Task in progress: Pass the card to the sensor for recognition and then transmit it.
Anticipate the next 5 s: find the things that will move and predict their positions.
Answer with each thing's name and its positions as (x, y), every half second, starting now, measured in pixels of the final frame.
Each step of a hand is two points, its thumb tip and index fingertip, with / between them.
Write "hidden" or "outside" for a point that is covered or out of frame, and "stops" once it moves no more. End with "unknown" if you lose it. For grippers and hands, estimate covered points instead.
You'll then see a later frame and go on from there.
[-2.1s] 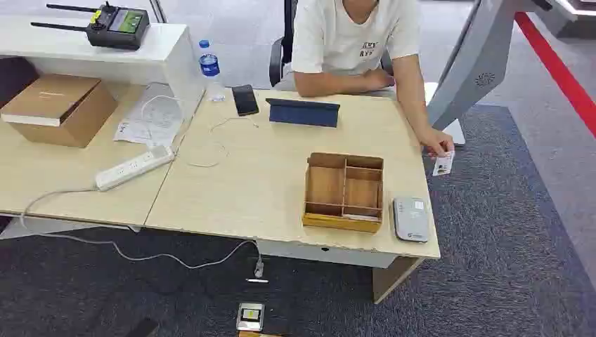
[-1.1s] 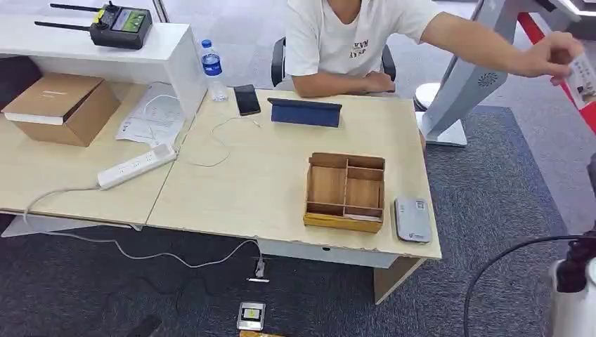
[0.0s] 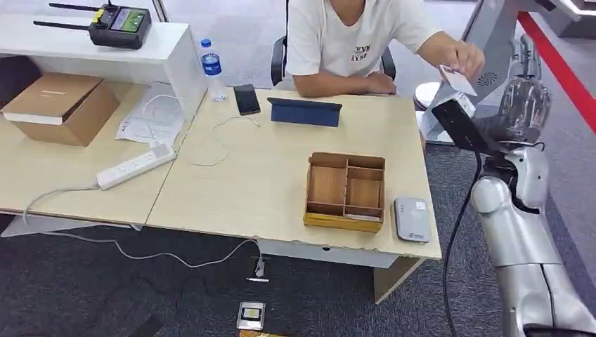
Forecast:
white ID card: (457, 80) (457, 87) (463, 77) (463, 78) (462, 88) (469, 132) (501, 179) (490, 186) (478, 193) (465, 200) (450, 203)
five-fingered robot hand: (463, 116)/(514, 41) (459, 101)/(495, 29) (461, 86)/(464, 65) (457, 83)/(450, 74) (456, 93)/(449, 83) (464, 135)/(459, 124) (495, 183)/(490, 173) (485, 189)/(480, 180) (474, 196)/(470, 188) (462, 202)/(456, 194) (447, 206)/(441, 198)
human hand on the left: (385, 78)/(396, 88) (386, 78)/(397, 88) (386, 78)/(397, 88) (386, 78)/(397, 88) (381, 80)/(391, 88) (379, 82)/(389, 91) stops
human hand on the right: (448, 70)/(460, 72) (443, 75)/(456, 79) (455, 67)/(468, 64) (445, 58)/(458, 59) (379, 143)/(386, 149) (375, 153)/(381, 156) (373, 153)/(380, 156) stops

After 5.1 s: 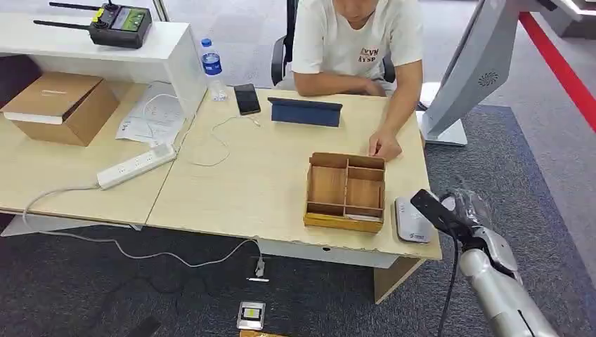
white ID card: (447, 204) (434, 210) (428, 215) (428, 213) (435, 179) (440, 120) (409, 97) (385, 96) (374, 121) stops
five-fingered robot hand: (444, 207)/(438, 198) (432, 212)/(426, 204) (426, 217)/(422, 210) (426, 215)/(421, 207) (432, 182)/(427, 172) (435, 123)/(431, 110) (406, 101)/(401, 85) (384, 90)/(386, 67) (371, 97)/(390, 63) (359, 149)/(382, 115) (363, 199)/(383, 152)
human hand on the right: (371, 153)/(376, 156) (370, 153)/(376, 156) (370, 153)/(375, 156) (370, 153)/(375, 156) (383, 149)/(391, 150) (402, 126)/(412, 129) (388, 97)/(396, 101) (381, 83)/(387, 90) (377, 101)/(382, 109) (368, 121)/(372, 128) (370, 134)/(373, 141)

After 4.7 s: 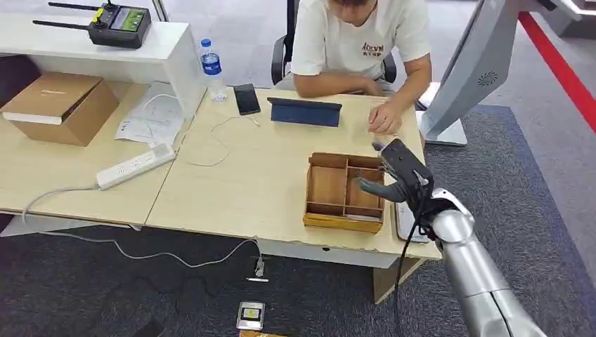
brown patterned card: (362, 218) (362, 218) (362, 218) (362, 218) (362, 218) (362, 218) (362, 218) (362, 218) (362, 218) (359, 210) (387, 167)
five-fingered robot hand: (355, 181)/(375, 143) (369, 211)/(388, 158) (365, 215)/(385, 165) (360, 218)/(382, 172) (356, 221)/(378, 178) (356, 223)/(374, 183) (355, 223)/(371, 187) (356, 223)/(368, 193) (361, 222)/(363, 209) (362, 214)/(361, 206) (391, 164)/(383, 155)
human hand on the right: (370, 122)/(372, 129) (370, 142)/(373, 148) (370, 145)/(373, 150) (370, 147)/(373, 153) (369, 149)/(372, 154) (369, 149)/(372, 155) (369, 149)/(372, 155) (369, 149)/(372, 155) (369, 149)/(372, 155) (369, 150)/(372, 155) (375, 122)/(381, 138)

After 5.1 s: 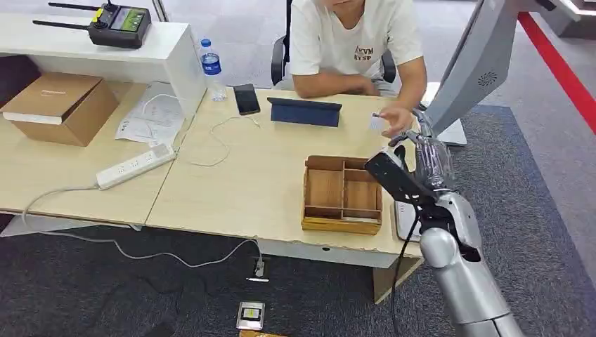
brown patterned card: (394, 156) (421, 90) (381, 114) (342, 138) (351, 139) (360, 140) (369, 142) (358, 136) (364, 150) hidden hidden
five-fingered robot hand: (399, 152)/(389, 143) (416, 93)/(409, 80) (393, 81)/(397, 52) (370, 70)/(385, 23) outside outside outside outside outside outside outside
human hand on the left: (371, 83)/(380, 93) (372, 83)/(381, 93) (371, 83)/(380, 93) (371, 83)/(380, 93) (366, 80)/(375, 84) (361, 77)/(370, 74) (356, 74)/(365, 65) (339, 101)/(351, 105) (363, 162)/(375, 161) (356, 200)/(368, 205) (341, 140)/(351, 139)
human hand on the right: (377, 115)/(384, 133) (386, 79)/(386, 94) (366, 112)/(365, 126) (346, 144)/(344, 158) (352, 144)/(350, 155) (359, 143)/(357, 153) (365, 142)/(364, 150) (358, 142)/(356, 149) (366, 149)/(369, 156) (357, 150)/(361, 155) (356, 151)/(361, 155)

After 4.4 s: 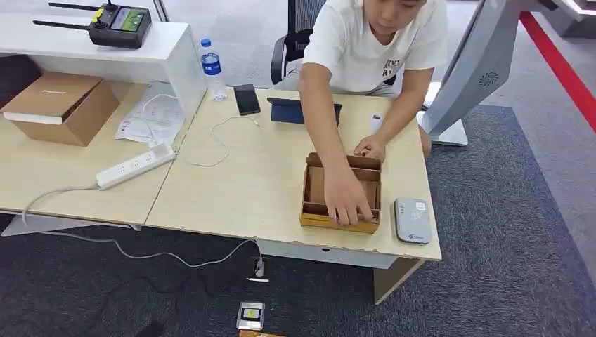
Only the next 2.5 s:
human hand on the left: (359, 212)/(372, 218) (344, 152)/(354, 152) (329, 92)/(336, 86) (293, 68)/(292, 62) (275, 86)/(267, 85) (282, 91)/(275, 92)

